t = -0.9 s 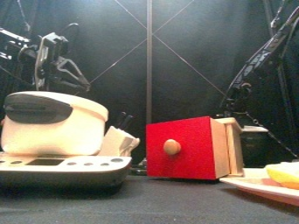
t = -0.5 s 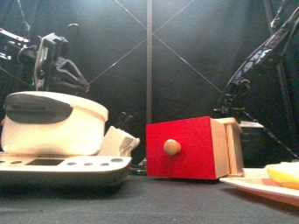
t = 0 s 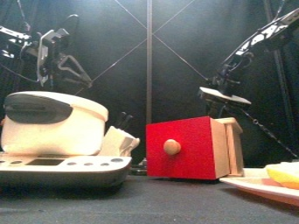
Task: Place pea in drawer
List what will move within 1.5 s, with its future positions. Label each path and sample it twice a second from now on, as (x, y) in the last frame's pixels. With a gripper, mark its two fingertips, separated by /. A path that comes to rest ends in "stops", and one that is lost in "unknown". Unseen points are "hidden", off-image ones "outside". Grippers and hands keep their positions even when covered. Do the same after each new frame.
green toy pea pod: hidden (187, 91) (192, 98) (189, 110)
robot's right gripper: (199, 115)/(212, 120) (177, 77)/(185, 90) (183, 86)/(190, 102) (177, 104)/(185, 118)

